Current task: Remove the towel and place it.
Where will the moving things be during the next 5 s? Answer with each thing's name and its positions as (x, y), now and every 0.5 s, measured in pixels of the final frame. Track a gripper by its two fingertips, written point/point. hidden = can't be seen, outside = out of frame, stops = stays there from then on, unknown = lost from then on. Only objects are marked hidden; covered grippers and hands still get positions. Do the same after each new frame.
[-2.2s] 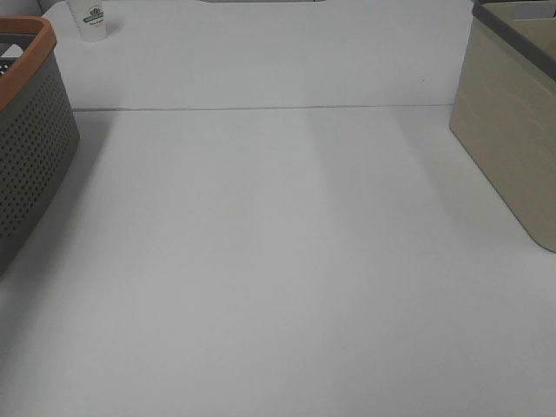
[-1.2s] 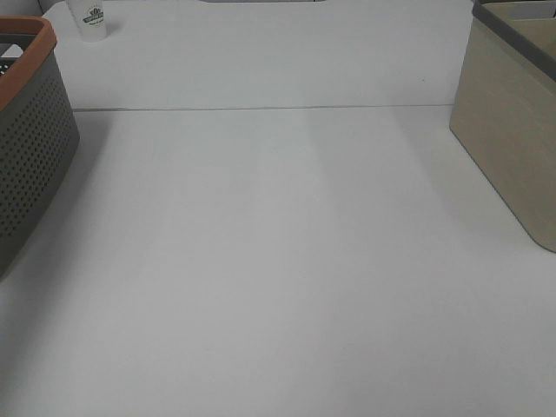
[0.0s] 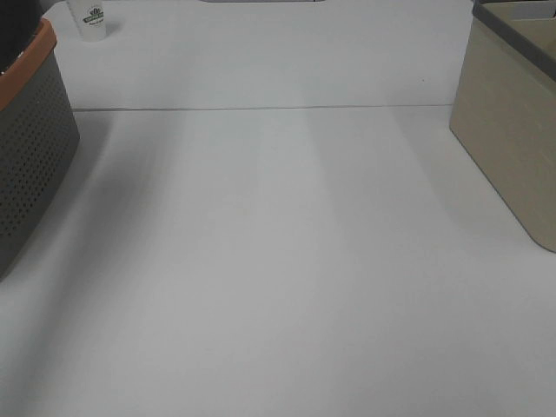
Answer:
dark grey towel: (15, 26) (16, 44) (69, 71) (127, 98) (165, 105) (202, 110) (226, 116) (237, 121) (248, 126) stops
right gripper: outside outside outside outside outside (370, 191)/(403, 157) (350, 197)/(380, 164) (312, 207)/(336, 178) (275, 218)/(292, 191) (244, 217)/(260, 192) (223, 229)/(242, 205)

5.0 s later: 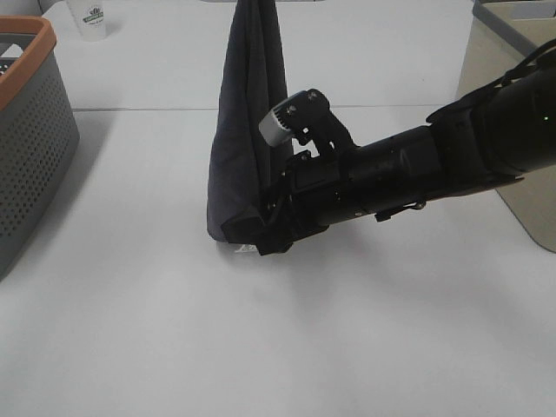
dark grey towel: (249, 130) (248, 130) (250, 129) (260, 127) (283, 111) (316, 84) (296, 84) (268, 89) (243, 94) (258, 70) (269, 60)
right gripper: (223, 229)/(242, 205) (224, 227)/(233, 214) (232, 213)/(237, 206) (250, 210)/(254, 204) (324, 162)/(328, 154) (400, 50)/(403, 43) outside outside (367, 10)/(369, 4) outside outside

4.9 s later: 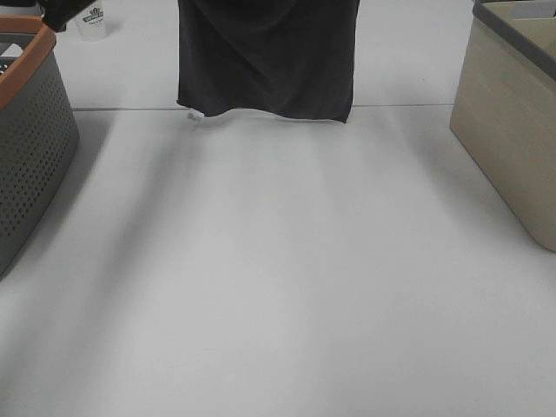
dark grey towel: (268, 52) (270, 114) (273, 159) (272, 175) (271, 186) (275, 194) stops
left gripper: outside outside (125, 183)/(123, 191) (126, 206)/(124, 214) (122, 193)/(117, 208) (143, 145)/(137, 175) (178, 73)/(184, 107) outside outside outside outside
right gripper: outside outside (383, 180)/(382, 172) (379, 214)/(378, 206) (368, 241)/(367, 225) (372, 253)/(367, 221) (382, 207)/(366, 176) (367, 129)/(363, 97) outside outside outside

